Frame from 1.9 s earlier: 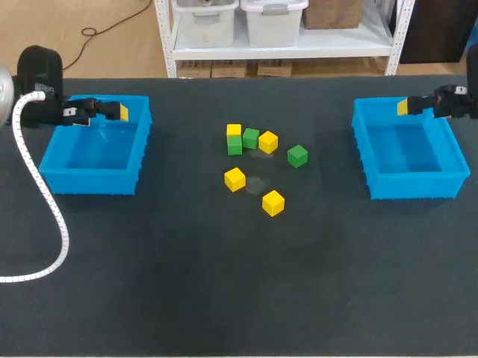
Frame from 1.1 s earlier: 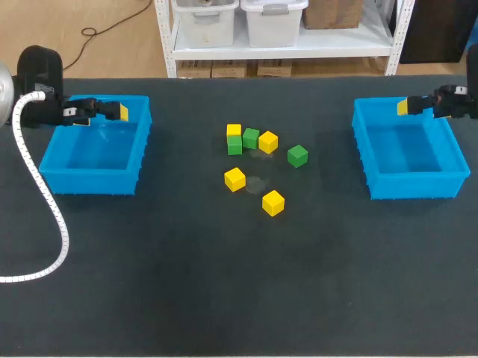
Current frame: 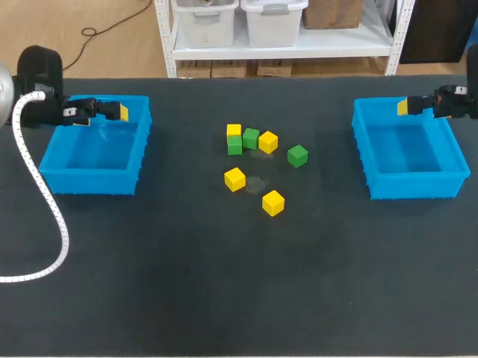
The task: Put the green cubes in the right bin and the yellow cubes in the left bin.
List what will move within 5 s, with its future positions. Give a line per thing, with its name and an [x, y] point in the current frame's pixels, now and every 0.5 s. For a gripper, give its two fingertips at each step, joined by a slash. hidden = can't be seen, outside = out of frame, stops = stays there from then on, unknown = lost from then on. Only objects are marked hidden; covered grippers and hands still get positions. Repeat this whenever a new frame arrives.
green cube: [297, 156] [297, 156] [297, 156] [297, 156] [300, 154] [339, 110] [366, 108] [378, 142] [382, 156] stops
robot's right gripper: [401, 111]/[434, 113] [362, 103]/[396, 92] [309, 132]/[340, 112] [288, 160]/[319, 140] [290, 161]/[308, 150] [305, 104]/[318, 97] [397, 100]/[414, 98] [343, 92]/[387, 79] [268, 99]/[302, 71] [250, 106]/[271, 71] [261, 106]/[280, 70]

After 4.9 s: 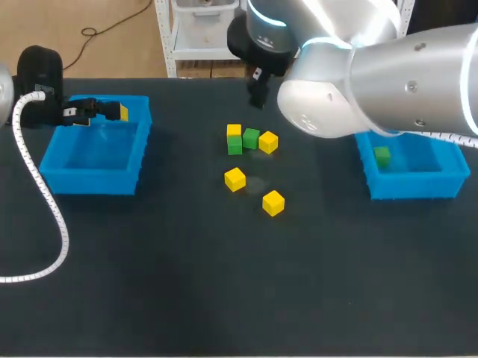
green cube: [251, 139] [251, 139] [251, 139] [251, 139] [253, 128] hidden hidden [411, 140] [414, 141] [414, 141] hidden
robot's right gripper: [261, 104]/[280, 68] [252, 130]/[267, 98] [246, 147]/[258, 120] [247, 153]/[259, 127] [250, 145]/[257, 133] [279, 80]/[288, 70] [383, 95]/[396, 89] [400, 126]/[424, 123] [308, 97]/[347, 81] [233, 127]/[271, 112] [217, 140]/[254, 125]

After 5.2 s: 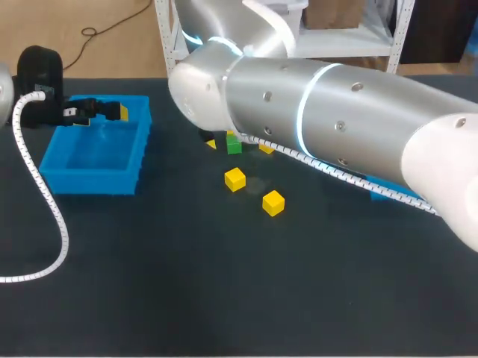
green cube: [234, 144] hidden hidden hidden [352, 89] [407, 116] [404, 121] [402, 126] stops
robot's left gripper: [88, 121]/[124, 117] [88, 121]/[124, 117] [88, 121]/[124, 117] [88, 121]/[124, 117] [88, 121]/[124, 117] [88, 121]/[124, 117] [88, 121]/[124, 117] [87, 117]/[123, 119] [164, 119]/[196, 134] [221, 144]/[247, 165] [221, 157]/[247, 181]
robot's right gripper: [217, 145]/[254, 131] [216, 157]/[252, 143] [229, 153]/[246, 147] [250, 110]/[264, 105] [352, 96]/[368, 95] [404, 122]/[420, 123] [397, 119]/[434, 124] [394, 119]/[438, 125] stops

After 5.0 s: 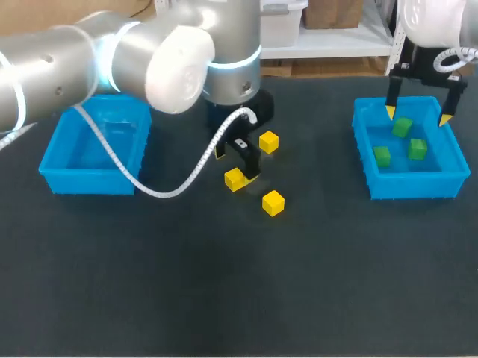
yellow cube: [235, 180] [223, 167] [190, 127] [116, 102] [92, 138] [84, 157] [84, 157] [84, 157] [84, 157] hidden [84, 157]
yellow cube: [268, 142] [268, 142] [268, 142] [268, 142] [268, 142] [268, 142] [268, 142] [268, 142] [268, 142] [268, 136] [207, 82]
robot's left gripper: [221, 156]/[247, 180] [221, 164]/[240, 182] [214, 141]/[224, 149] [114, 89]/[128, 95] [75, 108]/[103, 116] [166, 86]/[200, 106] [236, 99]/[266, 119] [255, 123]/[284, 142] [251, 133]/[280, 153] [260, 142]/[274, 152] [215, 76]/[226, 82]

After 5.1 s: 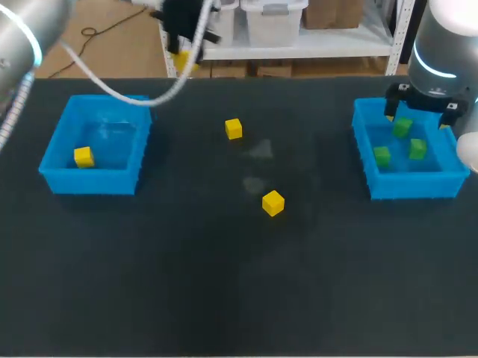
yellow cube: [184, 63] [85, 108] [113, 144] stops
yellow cube: [234, 129] [234, 129] [234, 129] [234, 129] [234, 129] [234, 128] [232, 121] [181, 121] [118, 123] [107, 139] [108, 159]
robot's left gripper: [184, 63]/[196, 69] [77, 106]/[92, 108] [109, 91]/[146, 99] [209, 93]/[238, 113] [224, 114]/[238, 140] [226, 117]/[242, 141] [229, 123]/[235, 132] [193, 72]/[202, 80] [110, 107]/[123, 113] [100, 114]/[128, 126] [200, 110]/[229, 132]

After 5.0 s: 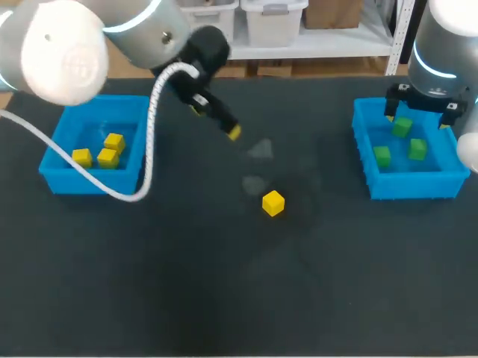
yellow cube: [273, 203] [273, 203] [273, 203] [273, 203] [273, 203] [270, 201] [265, 197] [259, 194] [259, 194] [259, 192] [258, 186]
robot's left gripper: [200, 110]/[229, 132] [234, 157]/[255, 181] [252, 173]/[276, 198] [255, 190]/[281, 214] [260, 195]/[282, 217] [252, 158]/[256, 161] [223, 155]/[232, 161] [237, 174]/[264, 197] [244, 189]/[276, 208] [248, 193]/[272, 206] [246, 173]/[258, 179]

